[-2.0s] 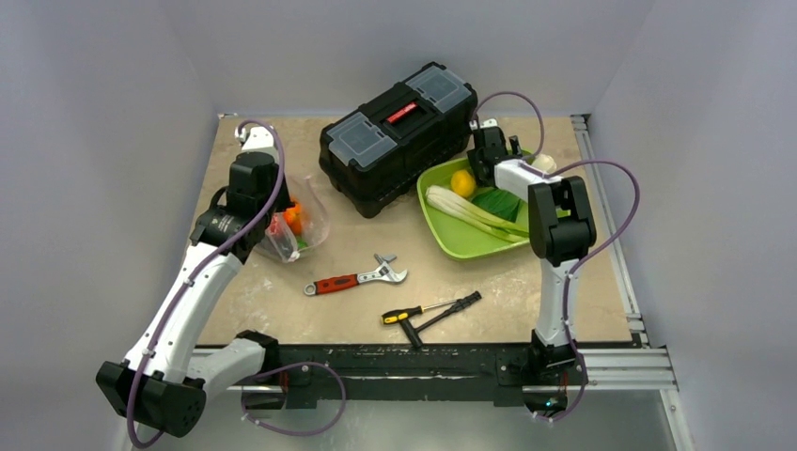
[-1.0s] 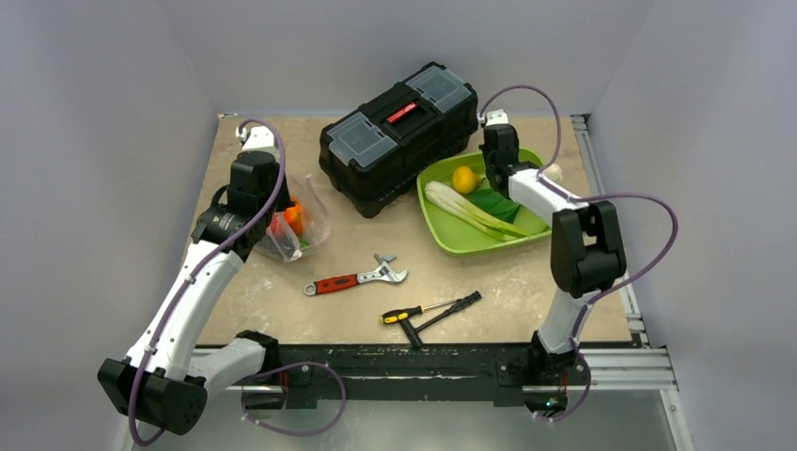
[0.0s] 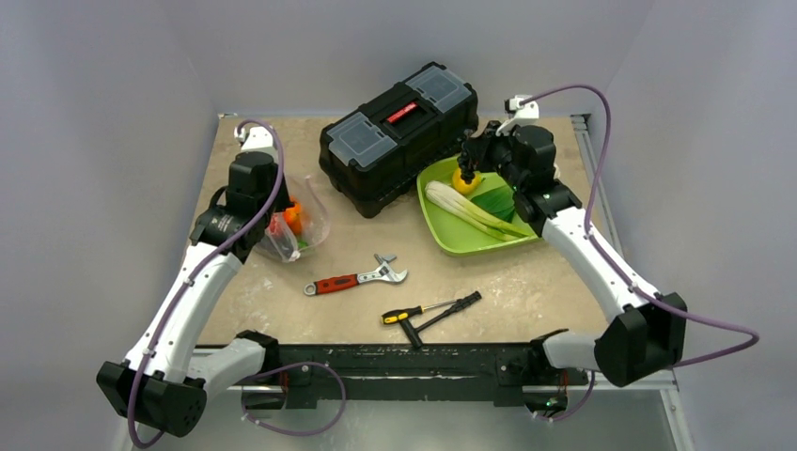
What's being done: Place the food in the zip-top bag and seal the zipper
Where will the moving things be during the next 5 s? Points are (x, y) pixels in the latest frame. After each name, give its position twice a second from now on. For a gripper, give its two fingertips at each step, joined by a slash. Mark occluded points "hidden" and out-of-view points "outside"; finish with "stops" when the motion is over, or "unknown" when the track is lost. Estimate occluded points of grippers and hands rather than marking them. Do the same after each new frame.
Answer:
clear zip-top bag: (291, 221) (289, 221) (286, 222) (285, 221) (285, 219) (284, 219) (283, 219) (290, 226) (297, 232) stops
bunch of dark grapes: (468, 157) (413, 168) (337, 195) (310, 212) (300, 225) (297, 224) (295, 222) (305, 229) (317, 236) stops
red tomato: (275, 227) (273, 228) (272, 228) (271, 227) (271, 227) (271, 226) (271, 226) (278, 231) (286, 237) (287, 242) (288, 245)
robot's left gripper: (279, 188)/(281, 188) (278, 188)/(279, 188) (277, 187)/(279, 187) (275, 187)/(277, 186) (274, 186)/(275, 186) (274, 186)/(275, 186) (273, 186)/(274, 186) (273, 188)/(275, 187) (279, 188)/(281, 188) (292, 189)/(293, 189) (299, 189)/(301, 189)
robot's right gripper: (468, 143)/(470, 143) (417, 153)/(419, 152) (333, 185)/(334, 184) (308, 192)/(308, 191) (304, 217)/(305, 216) (289, 211)/(290, 210) (286, 205)/(288, 205) (284, 212)/(300, 208) (307, 211)/(327, 200) (317, 211)/(332, 202) (346, 202)/(366, 186)

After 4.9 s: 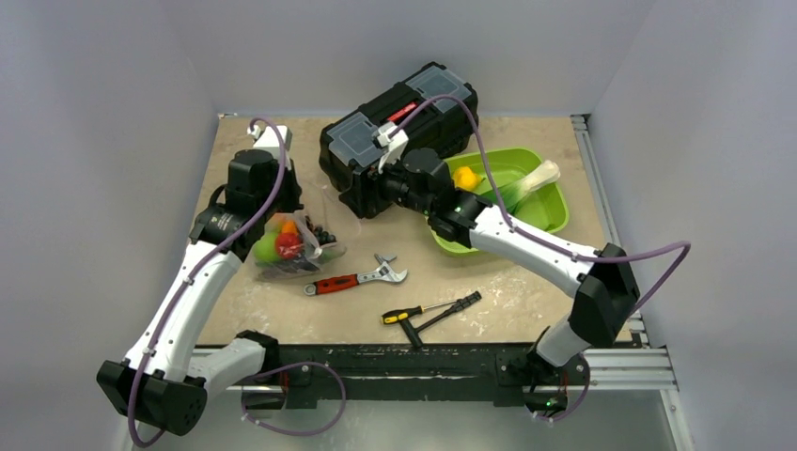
clear zip-top bag: (298, 235) (297, 235) (296, 235) (295, 235) (294, 235) (282, 245) (275, 247) (287, 263) (288, 272) (289, 272) (293, 263)
bunch of dark grapes: (320, 235) (318, 236) (315, 237) (310, 237) (304, 237) (296, 267) (293, 278) (315, 291) (309, 307) (313, 305) (318, 295)
orange pepper: (288, 229) (287, 229) (286, 229) hidden hidden (263, 244) (258, 245) (280, 263) (285, 263) (287, 262) (292, 258)
red tomato: (288, 245) (287, 245) (286, 244) hidden hidden (265, 255) (261, 257) (279, 275) (279, 279) (282, 277) (283, 270)
green apple: (268, 248) (267, 247) (267, 247) hidden hidden (269, 272) (264, 273) (291, 292) (286, 301) (289, 299) (294, 294)
dark avocado: (293, 263) (291, 263) (290, 263) hidden hidden (288, 262) (284, 262) (306, 272) (305, 286) (309, 284) (315, 273)
robot's left gripper: (298, 188)/(300, 189) (302, 190)/(303, 190) (311, 194)/(314, 195) (312, 213)/(342, 227) (310, 216)/(318, 219) (265, 203)/(267, 203) (248, 205)/(249, 204) (251, 228)/(251, 227) (260, 232)/(260, 230) (260, 230)/(261, 228) (247, 238)/(270, 208)
robot's right gripper: (341, 196)/(363, 180) (342, 221)/(351, 209) (322, 213)/(323, 213) (319, 200)/(320, 200) (314, 197)/(315, 198) (307, 188)/(323, 188) (329, 236)/(344, 206) (308, 275)/(325, 240) (301, 279)/(316, 245) (298, 283)/(310, 256) (306, 258)/(307, 256)

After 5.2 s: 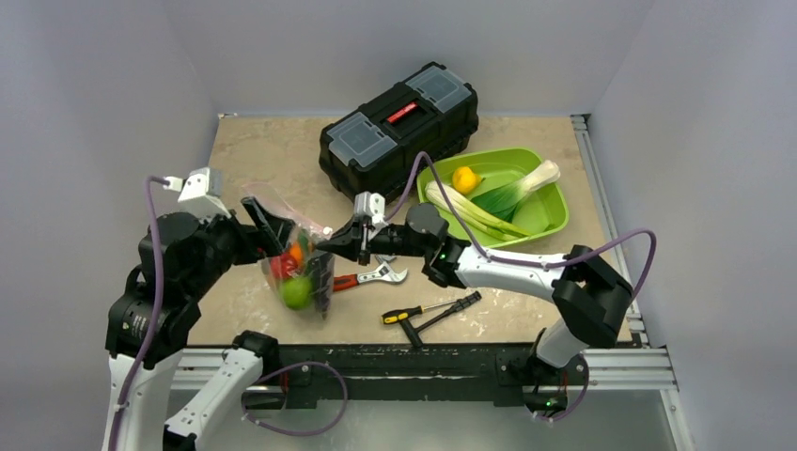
clear zip-top bag: (295, 258) (295, 270) (295, 282) (295, 284) (295, 284) (295, 285) (295, 287) (295, 288) (296, 293) stops
bunch of dark grapes: (320, 289) (296, 291) (271, 294) (268, 295) (268, 296) (268, 298) (268, 301) (268, 302) (275, 308) (280, 311) (282, 310)
orange pepper: (294, 255) (293, 266) (293, 277) (292, 279) (292, 278) (292, 279) (292, 283) (293, 284) (294, 288) stops
red tomato: (283, 267) (290, 283) (297, 299) (298, 302) (298, 303) (297, 304) (297, 307) (298, 308) (303, 311) (309, 313) (310, 313)
green apple: (296, 292) (307, 297) (318, 302) (320, 303) (320, 303) (320, 303) (321, 304) (322, 305) (327, 305) stops
dark avocado: (318, 267) (319, 269) (321, 271) (322, 272) (322, 273) (322, 274) (320, 275) (319, 276) (326, 279) stops
robot's left gripper: (256, 226)/(293, 220) (297, 195)/(327, 214) (316, 222)/(336, 238) (326, 232)/(331, 236) (327, 235)/(329, 237) (325, 235)/(327, 236) (310, 240)/(312, 241) (319, 239)/(321, 240) (300, 234)/(329, 255) (308, 253)/(319, 261) (314, 255)/(315, 256)
robot's right gripper: (316, 247)/(317, 245) (312, 252)/(312, 250) (324, 249)/(324, 247) (325, 251)/(324, 249) (327, 256)/(322, 244) (314, 253)/(314, 251) (325, 239)/(325, 238) (323, 266)/(316, 249) (322, 261)/(322, 260) (323, 257)/(322, 256) (324, 253)/(319, 227)

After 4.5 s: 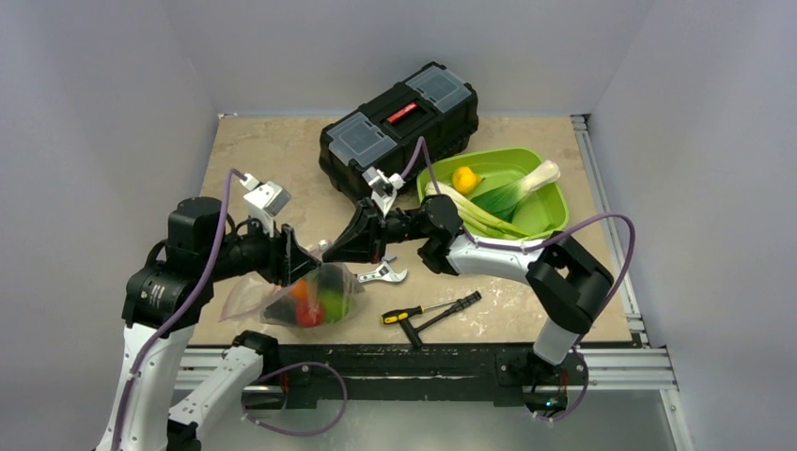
robot's right gripper: (323, 257)/(322, 256) (324, 255)/(319, 229) (325, 245)/(323, 234) (331, 250)/(327, 236) (330, 243)/(328, 236) (325, 242)/(324, 238) (318, 249)/(317, 246) (321, 255)/(319, 251) (315, 268)/(312, 262) (318, 255)/(318, 252) (317, 249)/(317, 246)

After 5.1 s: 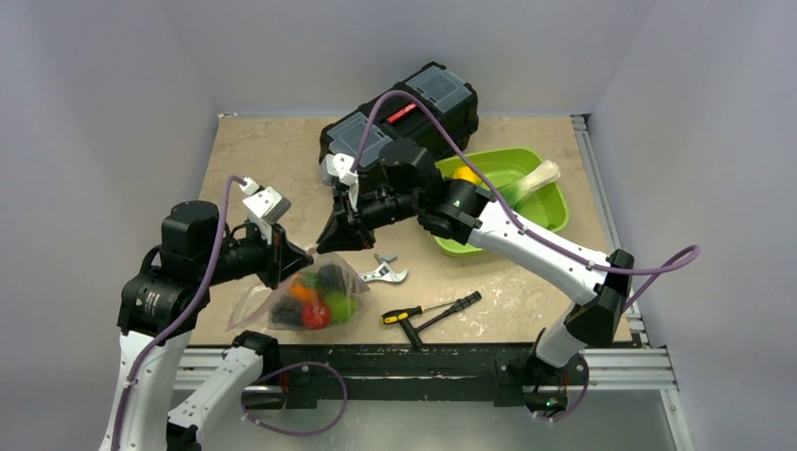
orange pepper: (303, 292) (305, 297) (308, 301) (310, 301) (314, 301) (316, 300) (316, 300) (315, 299) (315, 297) (296, 288) (292, 283)
green apple: (337, 308) (342, 314) (345, 320) (346, 320) (350, 318) (352, 316) (352, 316) (351, 315) (351, 313) (335, 296) (331, 291)
dark avocado: (331, 278) (337, 286) (341, 292) (341, 293) (342, 289) (344, 286) (342, 285) (341, 284) (342, 283) (327, 268) (325, 263)
robot's left gripper: (313, 256)/(314, 257) (316, 263)/(317, 264) (318, 271)/(319, 272) (315, 262)/(316, 263) (316, 260)/(317, 261) (316, 257)/(317, 258) (317, 257)/(317, 258) (318, 255)/(319, 257) (318, 253)/(319, 254) (305, 236)/(306, 238) (311, 236)/(312, 237)
robot's right gripper: (317, 248)/(317, 245) (307, 251)/(307, 248) (311, 263)/(310, 260) (323, 262)/(322, 259) (321, 259)/(320, 257) (310, 263)/(309, 259) (336, 264)/(332, 241) (334, 255)/(333, 251) (336, 263)/(333, 234) (324, 241)/(321, 216) (323, 237)/(319, 221)

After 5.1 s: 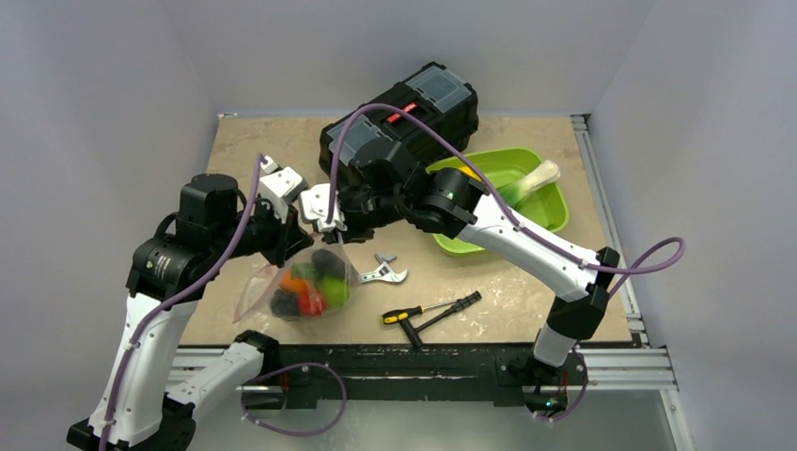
clear zip-top bag: (300, 279) (302, 282) (301, 284) (300, 287) (300, 290) (303, 289) (303, 288) (304, 288) (316, 289) (316, 286) (322, 276)
bunch of dark grapes: (285, 303) (289, 307) (288, 308) (286, 309) (285, 311) (288, 310) (288, 310) (290, 310) (295, 304) (298, 305) (307, 303)
orange pepper: (293, 283) (296, 286) (296, 289) (296, 292) (297, 295) (300, 292) (301, 293) (303, 292) (315, 292) (317, 290) (318, 283)
red tomato: (311, 301) (314, 305) (313, 306) (313, 307) (313, 309) (315, 310) (315, 310) (316, 309) (321, 312) (326, 311) (332, 306)
green apple: (331, 292) (334, 294) (334, 295) (333, 297) (333, 299) (335, 299) (336, 299) (337, 298) (349, 313) (352, 306) (355, 299)
dark avocado: (326, 263) (329, 267) (328, 268) (327, 270) (328, 272) (331, 270) (334, 272) (335, 272) (342, 277) (342, 275) (352, 267)
robot's left gripper: (313, 238)/(314, 239) (317, 240)/(318, 241) (318, 244)/(319, 246) (317, 249)/(318, 251) (316, 254)/(317, 256) (320, 252)/(321, 254) (321, 251)/(322, 252) (319, 246)/(324, 253) (316, 226)/(334, 250) (328, 237)/(331, 241) (320, 238)/(323, 241)
robot's right gripper: (323, 238)/(321, 226) (327, 237)/(326, 231) (324, 242)/(323, 239) (319, 245)/(318, 242) (311, 250)/(310, 247) (335, 272)/(330, 235) (334, 248)/(334, 234) (336, 244)/(336, 241) (334, 245)/(335, 243) (332, 245)/(333, 243) (333, 236)/(334, 235)

